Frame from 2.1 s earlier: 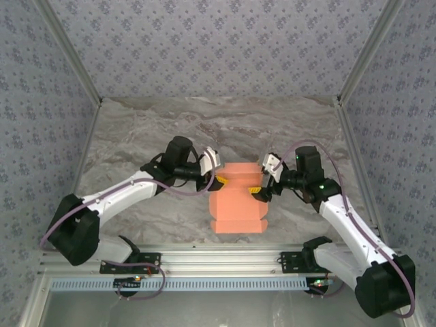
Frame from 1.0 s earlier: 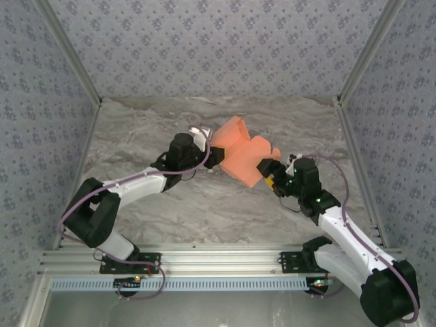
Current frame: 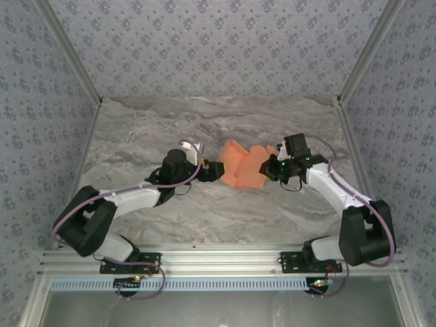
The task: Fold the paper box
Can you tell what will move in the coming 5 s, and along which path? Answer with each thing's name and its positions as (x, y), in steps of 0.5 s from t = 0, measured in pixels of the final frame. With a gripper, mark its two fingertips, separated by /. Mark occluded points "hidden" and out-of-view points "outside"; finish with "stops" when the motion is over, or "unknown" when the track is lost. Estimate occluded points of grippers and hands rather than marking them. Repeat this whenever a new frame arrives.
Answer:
orange paper box: (244, 166) (241, 178) (240, 189) (245, 188) (243, 184) (240, 182) (230, 174) (221, 166) (211, 157) (209, 157) (207, 157)
robot's left gripper: (208, 162)/(224, 164) (187, 159)/(206, 159) (192, 169)/(209, 171) (202, 185)/(217, 187) (205, 187)/(218, 195) (209, 184)/(217, 190) (213, 186)/(214, 187) (209, 184)/(210, 184) (198, 171)/(199, 171) (195, 173)/(195, 173) (193, 176)/(194, 176)
robot's right gripper: (260, 172)/(260, 172) (256, 172)/(257, 172) (252, 177)/(255, 173) (255, 172)/(258, 167) (252, 169)/(253, 169) (249, 169)/(249, 169) (244, 170)/(247, 166) (262, 154)/(275, 151) (252, 184)/(263, 187) (230, 165)/(239, 167) (229, 166)/(235, 167)

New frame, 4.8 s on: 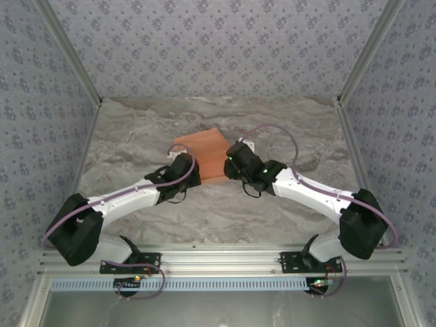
orange paper box: (207, 156) (208, 157) (219, 155) (230, 148) (225, 150) (216, 155) stops
robot's left gripper: (194, 175)/(195, 175) (193, 176)/(194, 176) (184, 177)/(202, 169) (197, 174)/(209, 167) (203, 166)/(209, 159) (201, 169)/(206, 165) (195, 172)/(200, 168) stops
robot's right gripper: (229, 165)/(236, 166) (230, 166)/(232, 166) (243, 172)/(244, 172) (244, 159)/(245, 160) (240, 162)/(240, 162) (232, 166)/(233, 166) (229, 170)/(235, 168) (224, 177)/(230, 172) (226, 171)/(229, 169) (223, 171)/(227, 169) (221, 168)/(225, 167)

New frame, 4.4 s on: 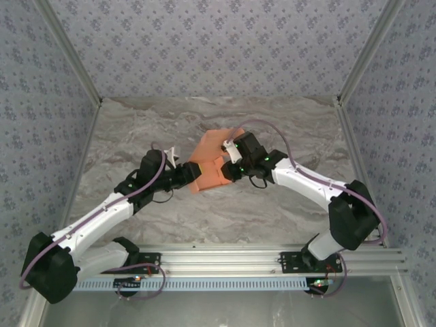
orange paper box: (213, 158) (214, 157) (214, 155) (215, 154) (215, 155) (214, 154) (214, 154) (217, 152) (220, 148) (222, 144) (224, 140)
robot's left gripper: (196, 174)/(202, 170) (196, 174)/(202, 170) (197, 174)/(202, 171) (198, 173)/(203, 170) (199, 174)/(205, 171) (199, 176)/(205, 173) (198, 176)/(204, 173) (196, 168)/(202, 166) (210, 163)/(213, 161) (211, 156)/(213, 153) (212, 158)/(214, 155)
robot's right gripper: (224, 171)/(227, 170) (221, 169)/(226, 167) (223, 170)/(227, 168) (224, 166)/(231, 164) (223, 166)/(231, 165) (221, 167)/(226, 165) (220, 169)/(228, 166) (242, 171)/(254, 170) (243, 162)/(247, 166) (238, 165)/(239, 168) (235, 164)/(237, 167)

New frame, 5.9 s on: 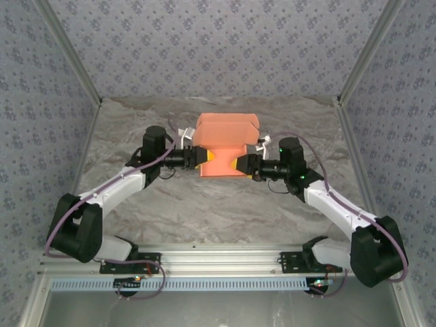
orange paper box: (225, 143) (219, 135) (223, 138) (228, 142) (234, 148) (235, 158) (228, 162) (221, 161) (216, 165) stops
robot's left gripper: (212, 160)/(214, 158) (215, 163)/(217, 161) (216, 166)/(219, 163) (219, 166)/(222, 164) (219, 170)/(222, 168) (214, 169)/(219, 166) (209, 180)/(217, 172) (195, 177)/(210, 169) (180, 176)/(198, 171) (180, 154)/(197, 154) (188, 155)/(200, 155)
robot's right gripper: (231, 165)/(236, 169) (245, 149)/(247, 154) (244, 149)/(247, 155) (244, 148)/(246, 153) (242, 157)/(246, 160) (250, 166)/(261, 170) (257, 173)/(271, 176) (258, 169)/(272, 172) (255, 160)/(269, 165) (247, 142)/(256, 151) (231, 148)/(241, 154)

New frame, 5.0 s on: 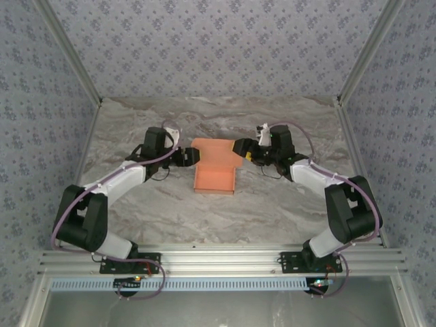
orange paper box: (216, 165) (215, 165) (213, 166) (213, 166) (214, 164) (215, 166) (215, 167) (217, 167) (219, 167) (216, 168) (207, 172)
robot's left gripper: (188, 155)/(200, 155) (195, 158)/(201, 158) (193, 163)/(195, 163) (190, 162)/(191, 162) (190, 159)/(191, 159) (194, 162)/(196, 162) (192, 161)/(194, 162) (195, 160)/(196, 161) (197, 160)/(199, 161) (197, 160)/(198, 160) (192, 169)/(193, 169)
robot's right gripper: (231, 147)/(241, 154) (224, 153)/(234, 157) (222, 159)/(236, 161) (226, 162)/(233, 161) (228, 164)/(232, 163) (231, 166)/(233, 166) (230, 164)/(236, 162) (232, 162)/(241, 159) (239, 161)/(244, 160) (234, 163)/(234, 162) (230, 171)/(230, 171)

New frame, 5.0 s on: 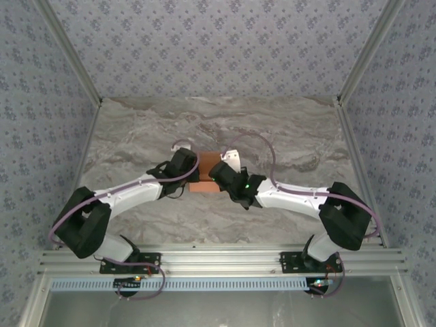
orange paper box: (207, 172) (205, 172) (208, 165) (212, 159) (223, 163) (226, 166) (225, 169) (224, 170) (223, 171) (221, 174) (221, 177)
robot's left gripper: (192, 169)/(193, 169) (187, 168)/(188, 168) (185, 164)/(187, 164) (187, 161)/(188, 161) (201, 159)/(201, 159) (206, 158)/(206, 158) (210, 153)/(210, 153) (209, 154)/(209, 154) (209, 156)/(209, 156) (207, 158)/(207, 158) (206, 161)/(206, 162)
robot's right gripper: (230, 171)/(230, 171) (225, 176)/(231, 175) (233, 172)/(244, 170) (256, 143)/(268, 145) (259, 141)/(268, 149) (246, 145)/(251, 158) (236, 149)/(241, 163) (242, 157)/(247, 174) (237, 158)/(241, 175) (231, 164)/(236, 180) (238, 171)/(246, 187)

